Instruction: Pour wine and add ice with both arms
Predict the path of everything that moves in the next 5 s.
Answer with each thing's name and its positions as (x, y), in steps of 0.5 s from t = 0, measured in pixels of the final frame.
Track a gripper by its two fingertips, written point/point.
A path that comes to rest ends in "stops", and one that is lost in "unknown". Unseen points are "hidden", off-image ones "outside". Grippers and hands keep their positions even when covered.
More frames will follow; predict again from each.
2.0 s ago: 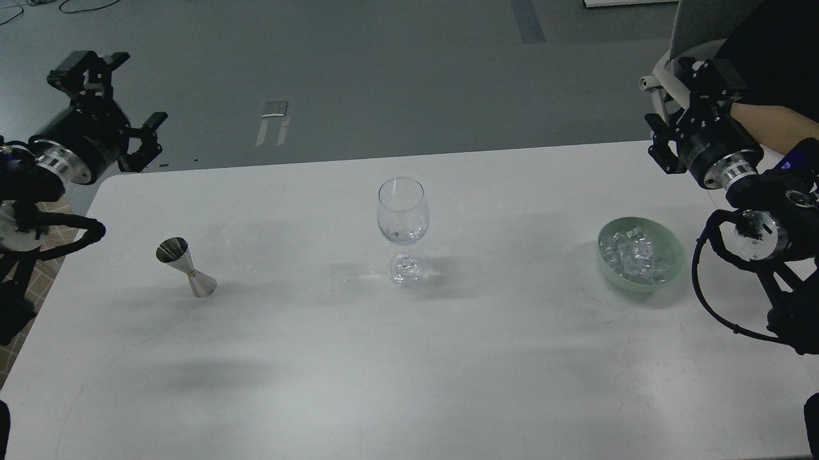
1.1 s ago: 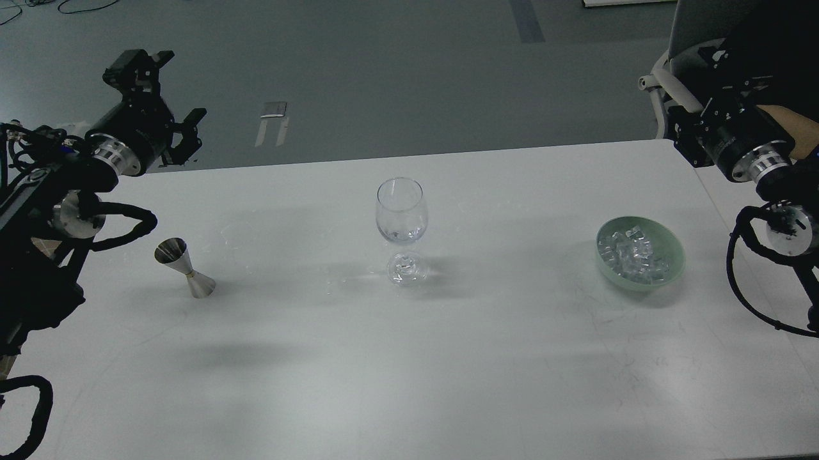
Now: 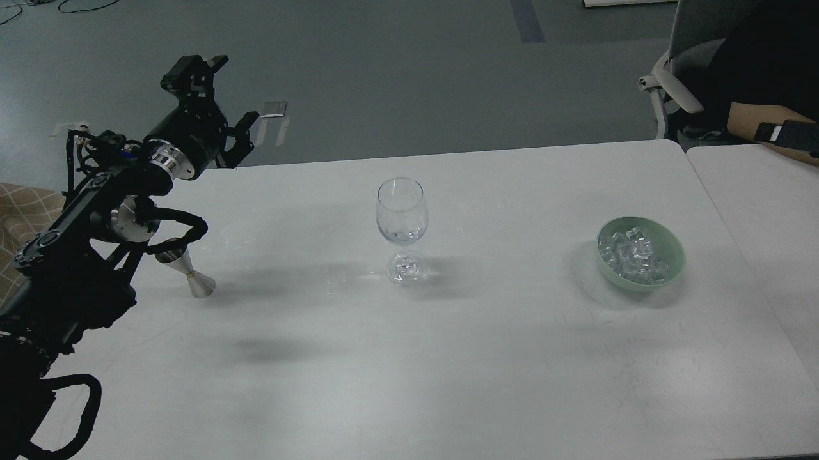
clear ice cube: (635, 254) (635, 254) (635, 254) (635, 254) (635, 254) (635, 254) (635, 254) (635, 254) (636, 253) (644, 252) (650, 227)
robot's right gripper: (740, 153)/(791, 162) (654, 230)/(702, 223) (634, 251)/(680, 243) (627, 253)/(661, 248) (626, 259)/(657, 254) (623, 262)/(650, 258) (625, 263)/(650, 258) (625, 262)/(650, 258) (628, 259)/(650, 256) (640, 256)/(651, 255) (641, 248)/(647, 247)

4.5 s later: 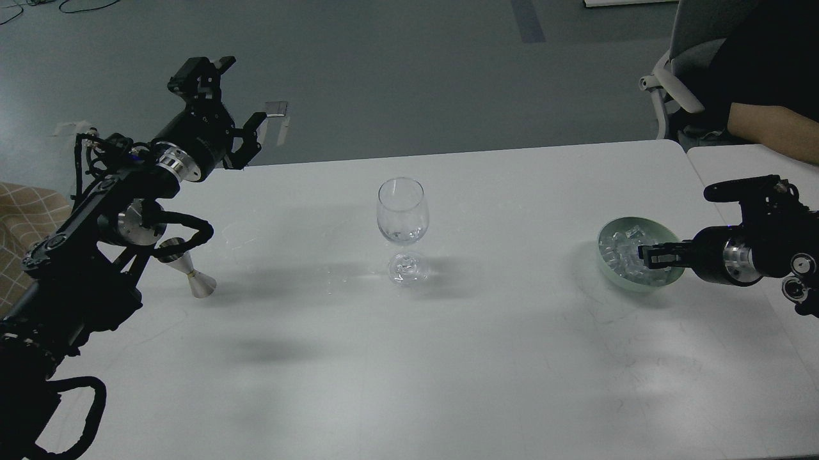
clear ice cube: (645, 252) (650, 224) (666, 72) (511, 24) (428, 108) (397, 172) (392, 182) (396, 183) (401, 217) (403, 235) (403, 235)
robot's right gripper: (641, 256)/(651, 255) (641, 243)/(647, 242) (661, 77)/(668, 77) (490, 21)/(497, 19) (413, 141)/(418, 138) (393, 190)/(399, 187) (389, 193)/(397, 189) (391, 194)/(401, 188) (392, 199)/(409, 188) (388, 196)/(415, 181) (461, 0)/(514, 8)

